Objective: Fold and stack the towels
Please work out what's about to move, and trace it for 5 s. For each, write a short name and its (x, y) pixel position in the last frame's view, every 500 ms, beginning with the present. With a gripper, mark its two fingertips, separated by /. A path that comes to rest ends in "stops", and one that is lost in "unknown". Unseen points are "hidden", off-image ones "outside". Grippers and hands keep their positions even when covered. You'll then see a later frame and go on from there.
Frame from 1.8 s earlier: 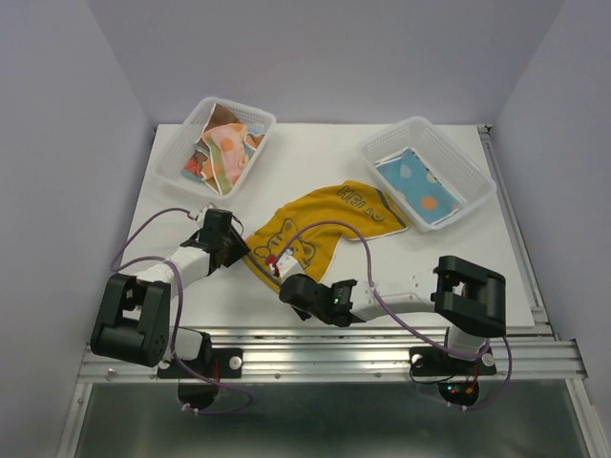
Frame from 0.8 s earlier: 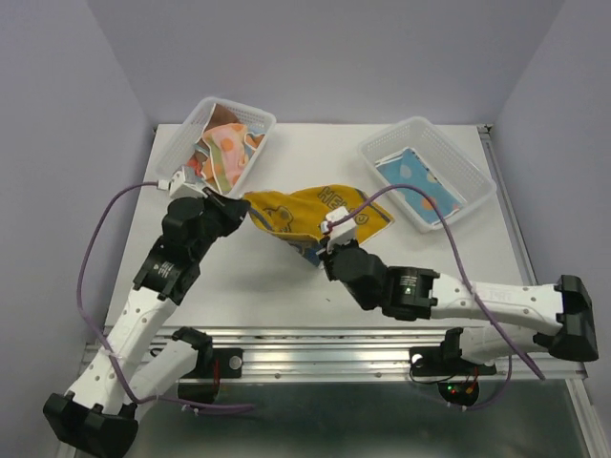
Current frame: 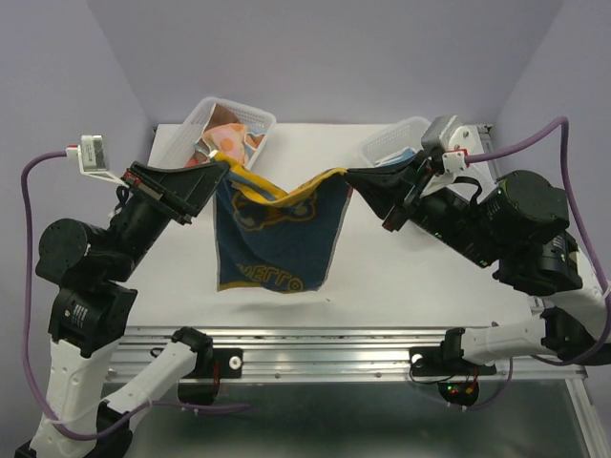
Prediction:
yellow and navy tiger towel: (278, 231) (298, 245) (307, 233) (306, 223) (305, 231) (305, 240) (305, 246) (305, 248) stops
robot's left gripper: (231, 158)/(231, 158) (251, 177)/(251, 177) (268, 157)/(268, 157) (273, 141)/(273, 141) (272, 159)/(272, 159) (267, 194)/(267, 194) (266, 228)/(266, 228) (266, 245)/(266, 245) (268, 262)/(268, 262) (266, 280)/(269, 278) (245, 270)/(269, 254)
robot's right gripper: (342, 170)/(342, 170) (339, 174)/(339, 174) (355, 142)/(355, 142) (350, 150)/(350, 150) (342, 165)/(342, 165) (344, 187)/(344, 187) (345, 220)/(345, 220) (343, 230)/(343, 230) (347, 253)/(347, 253) (344, 275)/(353, 268) (336, 263)/(361, 248)

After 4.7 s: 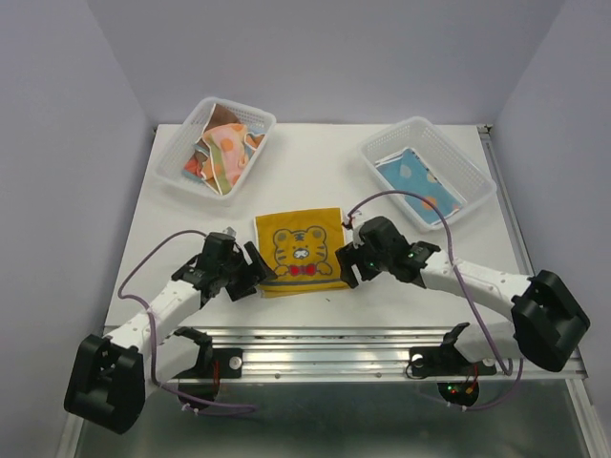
yellow and navy tiger towel: (304, 252) (304, 252) (304, 252) (304, 252) (304, 252) (304, 252) (304, 254) (305, 262) (306, 267) stops
robot's left gripper: (255, 289)/(275, 275) (242, 256)/(267, 240) (248, 229)/(269, 216) (248, 223)/(262, 215) (258, 219)/(258, 219) (260, 220)/(260, 220) (262, 223)/(262, 223) (260, 246)/(260, 246) (260, 258)/(260, 258) (259, 282)/(259, 282) (251, 294)/(271, 278)
robot's right gripper: (339, 279)/(360, 264) (332, 244)/(360, 233) (333, 217)/(356, 214) (336, 212)/(350, 210) (338, 211)/(348, 210) (336, 211)/(338, 211) (338, 214)/(338, 214) (339, 245)/(339, 245) (345, 252)/(345, 252) (350, 275)/(350, 275) (343, 291)/(366, 287)

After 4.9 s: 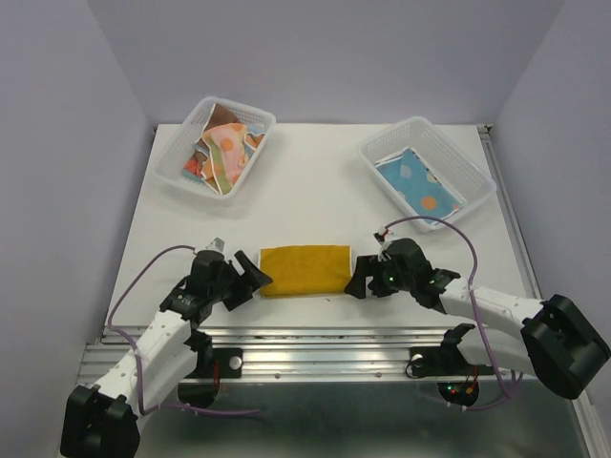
yellow and navy tiger towel: (306, 270) (306, 270) (312, 268) (338, 255) (372, 248) (417, 247) (447, 235) (451, 223) (449, 211) (437, 199) (427, 191)
robot's left gripper: (251, 294)/(270, 279) (247, 281)/(268, 265) (245, 279)/(267, 264) (246, 279)/(268, 264) (245, 262)/(269, 247) (245, 253)/(271, 240) (235, 250)/(262, 236) (226, 246)/(253, 230) stops
robot's right gripper: (343, 291)/(364, 288) (329, 268)/(356, 264) (336, 272)/(348, 270) (364, 262)/(364, 262) (397, 239)/(397, 239) (448, 231)/(448, 231) (463, 191)/(463, 191) (454, 167)/(454, 167) (436, 168)/(436, 168) (424, 171)/(424, 171) (418, 159)/(418, 159)

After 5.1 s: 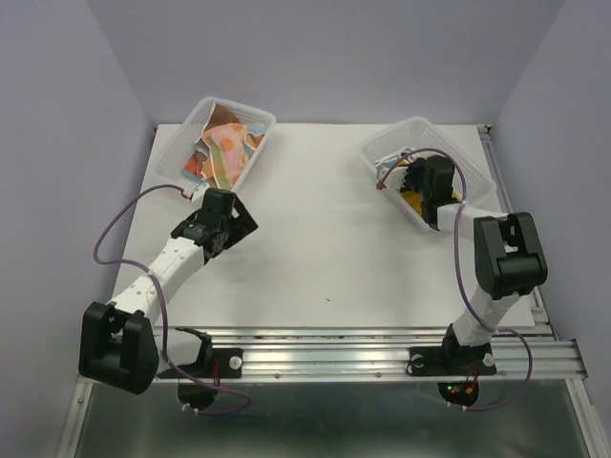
striped towel with orange dots: (227, 155) (227, 155) (227, 155) (227, 155) (227, 155) (227, 155) (228, 156) (237, 149) (255, 133) (311, 182) (329, 259)
robot's left gripper: (225, 243)/(252, 226) (227, 242)/(253, 225) (230, 239)/(255, 222) (226, 209)/(253, 192) (193, 142)/(220, 126) (220, 161)/(242, 151) (227, 162)/(236, 157) (229, 157)/(229, 157) (210, 95)/(210, 95) (264, 159)/(293, 156) (245, 223)/(273, 212)
robot's right gripper: (417, 159)/(417, 159) (412, 155)/(412, 155) (408, 160)/(420, 134) (420, 116)/(458, 101) (422, 125)/(452, 131) (428, 150)/(454, 164) (430, 159)/(457, 174) (433, 163)/(459, 179) (435, 166)/(461, 180) (419, 182)/(444, 192) (366, 236)/(396, 240)

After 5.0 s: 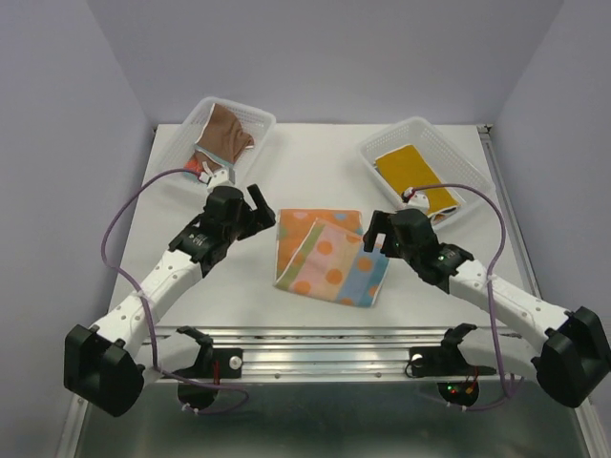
striped towel with orange dots: (329, 259) (329, 259) (329, 259) (329, 259) (329, 259) (329, 258) (326, 256) (323, 252) stops
robot's left gripper: (245, 224)/(273, 213) (291, 221)/(317, 218) (311, 213)/(329, 213) (317, 219)/(329, 219) (323, 222)/(324, 222) (324, 218)/(324, 218) (314, 206)/(314, 206) (288, 203)/(288, 203) (284, 207)/(284, 207) (271, 207)/(298, 202) (265, 258)/(293, 250)
robot's right gripper: (366, 236)/(396, 240) (379, 240)/(404, 249) (385, 239)/(403, 247) (380, 242)/(397, 249) (383, 244)/(392, 247) (384, 240)/(384, 240) (380, 232)/(380, 232) (362, 213)/(362, 213) (357, 206)/(357, 206) (350, 204)/(371, 206) (351, 241)/(379, 244)

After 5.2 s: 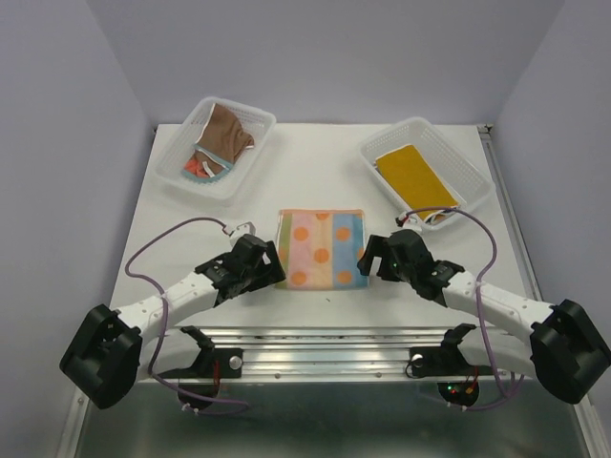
striped towel with orange dots: (322, 249) (322, 249) (322, 250) (323, 247) (321, 237) (319, 232) (318, 229) (318, 229) (319, 229) (339, 229) (359, 231)
robot's left gripper: (256, 282)/(283, 273) (278, 279)/(279, 278) (280, 280)/(280, 280) (285, 259)/(285, 259) (278, 224)/(278, 224) (277, 212)/(277, 212) (271, 209)/(287, 204) (270, 211)/(298, 203) (273, 215)/(301, 208) (268, 226)/(296, 219) (257, 207)/(286, 199)
robot's right gripper: (358, 263)/(385, 268) (357, 277)/(373, 280) (362, 289)/(362, 289) (365, 271)/(365, 271) (361, 233)/(361, 233) (359, 223)/(359, 223) (350, 210)/(364, 214) (347, 221)/(370, 225) (350, 225)/(368, 228) (362, 228)/(362, 228) (419, 218)/(419, 218)

